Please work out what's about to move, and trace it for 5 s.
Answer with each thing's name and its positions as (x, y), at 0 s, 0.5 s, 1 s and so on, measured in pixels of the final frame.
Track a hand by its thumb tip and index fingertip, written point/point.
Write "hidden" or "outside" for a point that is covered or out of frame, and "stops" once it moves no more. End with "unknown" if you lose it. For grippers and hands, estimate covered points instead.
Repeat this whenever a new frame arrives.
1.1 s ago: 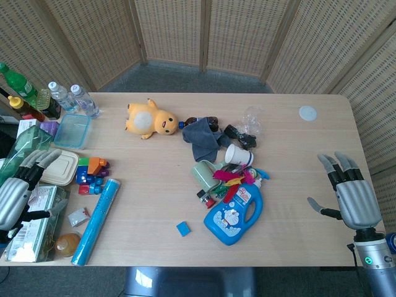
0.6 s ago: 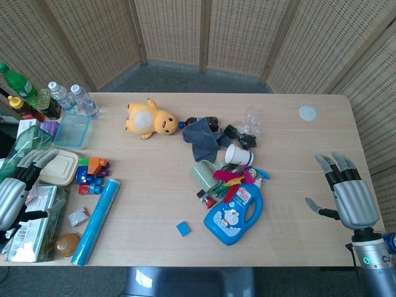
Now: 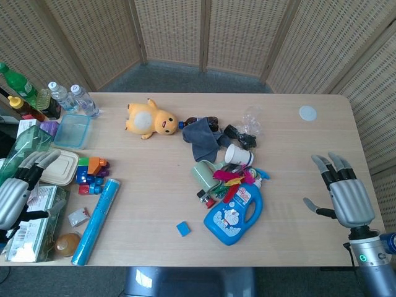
left robot hand: (66, 201)/(61, 152) (73, 202)/(72, 152) (76, 202)/(77, 153) (77, 202)/(78, 153) (75, 202)/(74, 152) (74, 201)/(73, 152) (75, 201)/(74, 152) (76, 201)/(76, 152) (78, 201)/(77, 152) (72, 202)/(70, 153) (71, 203)/(69, 153)
right robot hand: (304, 199)/(312, 156) (275, 200)/(275, 160) (260, 197)/(257, 161) (252, 196)/(247, 162) (248, 193)/(242, 161) (246, 193)/(238, 159) (241, 195)/(234, 164) (243, 201)/(241, 178) (249, 205)/(249, 181) (231, 197)/(226, 170) (232, 193)/(225, 169)

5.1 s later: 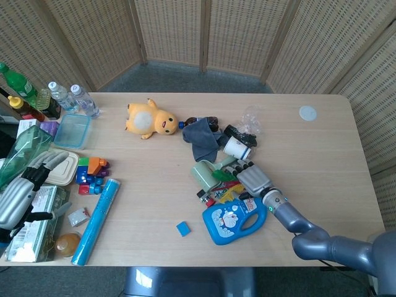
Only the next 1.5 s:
colorful feather shuttlecock: (235, 184) (235, 186) (232, 183) (231, 172)
right robot hand: (232, 192)/(225, 168) (244, 189)/(233, 172) (243, 187)/(235, 174) (244, 180)/(239, 167)

